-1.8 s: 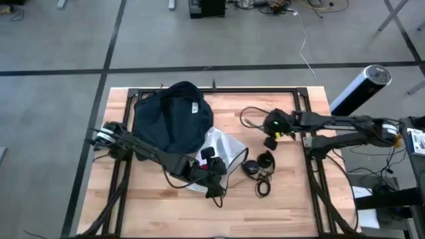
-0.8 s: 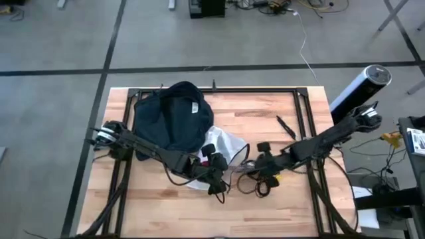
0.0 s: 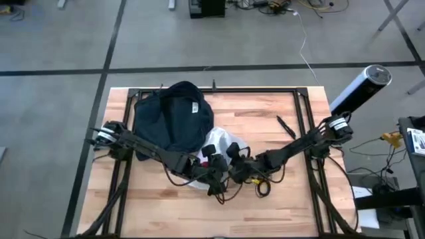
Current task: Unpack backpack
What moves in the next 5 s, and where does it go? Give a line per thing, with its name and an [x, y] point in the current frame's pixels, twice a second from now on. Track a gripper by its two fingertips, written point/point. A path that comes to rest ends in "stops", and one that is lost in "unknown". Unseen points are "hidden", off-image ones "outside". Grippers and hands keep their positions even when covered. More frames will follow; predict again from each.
thick black pen: [285, 126] [285, 126] hidden hidden hidden [285, 127] [286, 127] [284, 130] [283, 131] [282, 133] [281, 135]
right gripper: [229, 167]/[230, 165] [227, 164]/[231, 158] [251, 158]/[254, 151] [267, 148]/[271, 142] [273, 132]/[281, 127] [278, 123]/[286, 119] [280, 124]/[285, 121] [279, 126]/[285, 122] [279, 127]/[284, 124] [278, 128]/[283, 126] [277, 129]/[281, 127]

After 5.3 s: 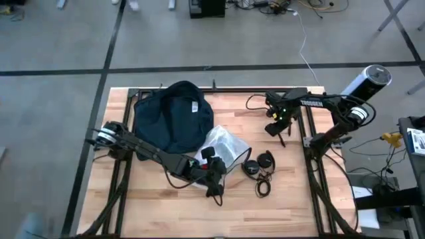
thick black pen: [280, 135] [280, 136] [282, 136] [275, 138] [253, 157] [239, 157] [243, 158] [241, 163] [239, 162] [238, 159] hidden
left gripper: [225, 170]/[226, 171] [225, 170]/[226, 171] [225, 170]/[226, 171] [226, 167]/[228, 168] [228, 160]/[230, 161] stops
right gripper: [275, 130]/[280, 128] [275, 131]/[279, 129] [276, 131]/[279, 129] [270, 136]/[272, 134] [255, 159]/[256, 157] [241, 159]/[242, 156] [245, 159]/[246, 157] [244, 163]/[243, 160] [242, 162]/[241, 159] [240, 160]/[240, 157] [231, 163]/[232, 161]

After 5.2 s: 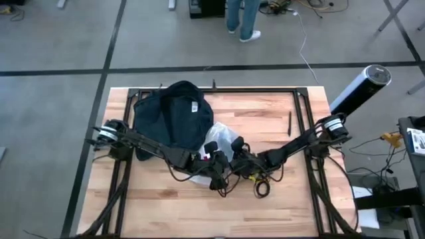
translucent mesh zipper pouch: [220, 153] [222, 153] [224, 154] [224, 154] [225, 154] [225, 152] [226, 150] stops
thin black pen: [290, 124] [290, 124] [290, 124] [290, 124] [290, 124] [284, 123] [275, 120] [264, 126] [249, 144] [234, 163] hidden
left gripper: [228, 161]/[229, 163] [229, 162]/[230, 163] [230, 162]/[231, 163] [230, 162]/[231, 163] [230, 163]/[231, 164] [229, 162]/[231, 163] [230, 159]/[231, 161] [231, 158]/[232, 159] stops
right gripper: [227, 165]/[228, 162] [237, 165]/[239, 159] [254, 165]/[255, 157] [280, 135]/[285, 131] [286, 127]/[293, 126] [282, 126]/[287, 125] [275, 125]/[278, 124] [264, 132]/[267, 130] [249, 149]/[251, 147] [234, 167]/[236, 165] [232, 166]/[235, 163]

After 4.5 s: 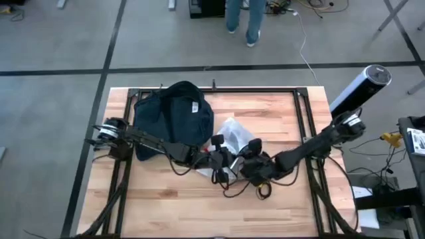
left gripper: [234, 155]/[236, 157] [233, 157]/[234, 159] [232, 158]/[234, 159] [226, 163]/[227, 169] [220, 168]/[221, 179] [214, 176]/[215, 189] [224, 177]/[224, 189] [228, 178]/[228, 188] [230, 178]/[231, 186] [230, 177]/[231, 179] [231, 175]/[232, 177]
right gripper: [234, 167]/[236, 165] [232, 166]/[235, 163] [238, 170]/[237, 163] [238, 172]/[237, 167] [237, 175]/[238, 170] [236, 178]/[237, 174] [234, 176]/[235, 174] [233, 176]/[235, 173] [233, 179]/[234, 176] [236, 193]/[233, 187] [237, 192]/[235, 186]

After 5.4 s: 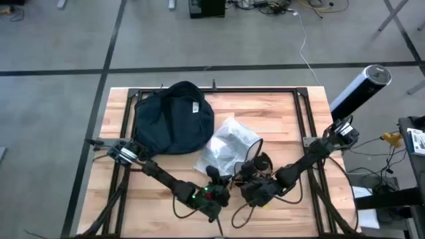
left gripper: [231, 175]/[232, 177] [231, 174]/[232, 176] [233, 175]/[234, 177] [235, 176]/[236, 178] [234, 176]/[235, 178] [232, 176]/[232, 179] [229, 179]/[228, 186] [228, 181]/[229, 187] [228, 178]/[231, 187] [223, 186]/[226, 196] [219, 183]/[221, 192]
right gripper: [234, 185]/[234, 180] [231, 191]/[229, 186] [234, 188]/[232, 183] [237, 186]/[235, 180] [234, 184]/[234, 179] [232, 183]/[233, 180] [233, 185]/[234, 182] [230, 184]/[230, 181] [230, 186]/[230, 183] [224, 189]/[225, 186] [220, 188]/[221, 186]

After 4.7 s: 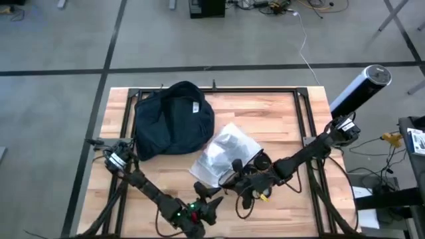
translucent mesh zipper pouch: [225, 155] [224, 156] [223, 159] [215, 171] [210, 175] [212, 173] [211, 165] [209, 159] [208, 156] [201, 159] [191, 170]
left gripper: [221, 188]/[223, 197] [218, 180]/[220, 189] [219, 178]/[217, 189] [213, 190]/[211, 197] [211, 193]/[211, 199] [207, 188]/[210, 196] [202, 174]/[207, 184] [201, 162]/[206, 173] [203, 154]/[207, 165] [202, 158]/[204, 164] [199, 164]/[201, 166]
right gripper: [220, 187]/[221, 185] [220, 189]/[220, 187] [219, 192]/[220, 189] [222, 193]/[223, 190] [219, 193]/[220, 190] [211, 187]/[212, 184] [204, 171]/[204, 169] [200, 163]/[200, 160] [198, 162]/[199, 159] [201, 162]/[202, 159] [204, 164]/[205, 161]

